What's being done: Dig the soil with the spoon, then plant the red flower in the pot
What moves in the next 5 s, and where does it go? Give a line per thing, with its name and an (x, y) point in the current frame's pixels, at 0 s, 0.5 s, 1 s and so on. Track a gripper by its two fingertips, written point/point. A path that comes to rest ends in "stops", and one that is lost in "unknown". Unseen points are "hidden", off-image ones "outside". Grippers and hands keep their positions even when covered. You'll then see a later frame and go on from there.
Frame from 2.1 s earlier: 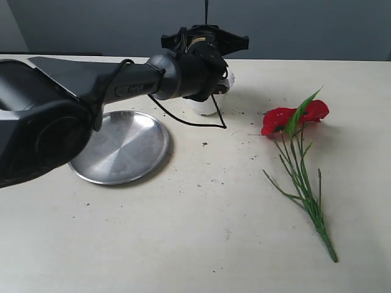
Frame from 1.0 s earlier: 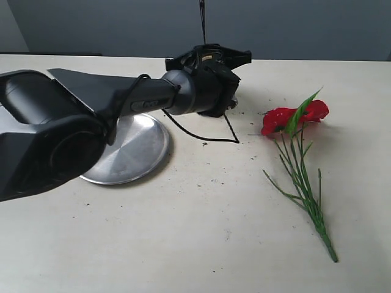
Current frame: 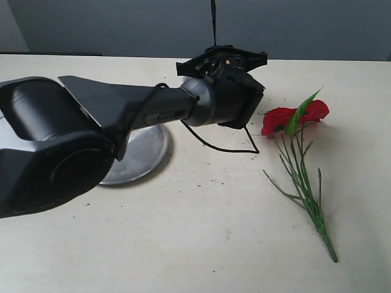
metal spoon: (215, 45) (213, 44) (212, 43) (210, 42) (211, 43) (213, 44) (216, 42) (222, 28) (223, 22) (227, 23) (235, 27)
black robot gripper: (218, 59)/(213, 60) (216, 58)/(212, 59) (214, 57)/(210, 57) (213, 56)/(208, 56) (213, 57)/(209, 57) (215, 59)/(211, 59) (218, 57)/(214, 57) (223, 43)/(219, 43) (224, 38)/(220, 38) (224, 38)/(220, 36) (228, 39)/(224, 37)

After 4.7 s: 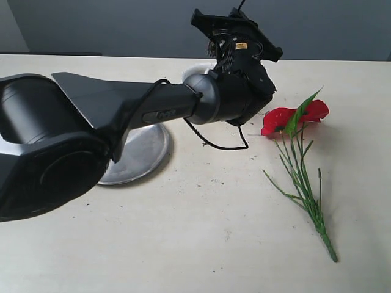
metal spoon: (230, 24) (238, 29) (247, 35) (258, 35) (272, 31) (279, 13) (284, 3) (284, 7) (272, 8) (232, 7) (192, 5)
black robot gripper: (225, 38)/(221, 35) (229, 40)/(226, 37) (234, 43)/(232, 39) (243, 39)/(242, 35) (255, 31)/(256, 27) outside outside outside outside outside outside

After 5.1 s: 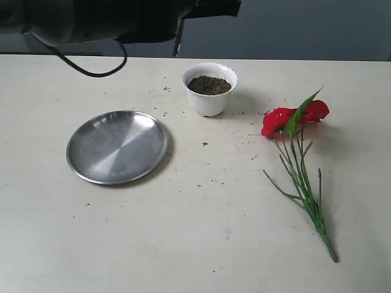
metal spoon: (184, 5) (161, 8) (139, 11) (124, 14) (122, 19) (110, 14) (94, 2) (92, 1) (90, 0) (102, 2) (107, 28)

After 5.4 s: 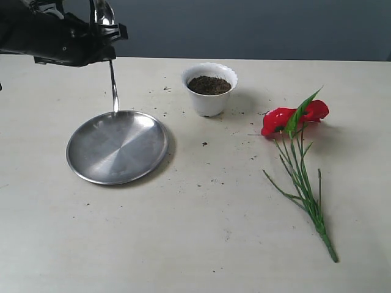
metal spoon: (109, 54) (92, 82) (97, 95) (111, 110) (122, 124) (116, 134) (118, 141) (118, 141) (118, 141) (118, 143) (120, 145)
black robot gripper: (108, 50)/(112, 50) (90, 82)/(95, 82) (96, 94)/(100, 95) (109, 109)/(114, 110) (121, 124)/(125, 125) (114, 135)/(119, 135) (116, 142)/(121, 142) (116, 142)/(121, 141) (116, 142)/(121, 142) (116, 144)/(121, 144) (118, 148)/(123, 147)

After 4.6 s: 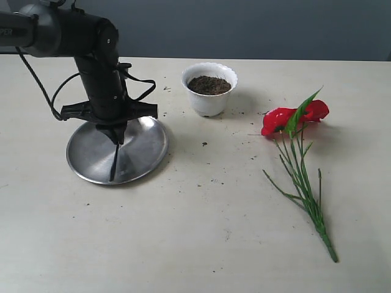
black robot gripper: (116, 145)/(121, 144) (119, 149)/(123, 148) (118, 148)/(122, 147) (118, 147)/(123, 147) (117, 148)/(122, 147) (114, 138)/(123, 137) (110, 124)/(123, 123) (96, 69)/(105, 68) outside outside outside

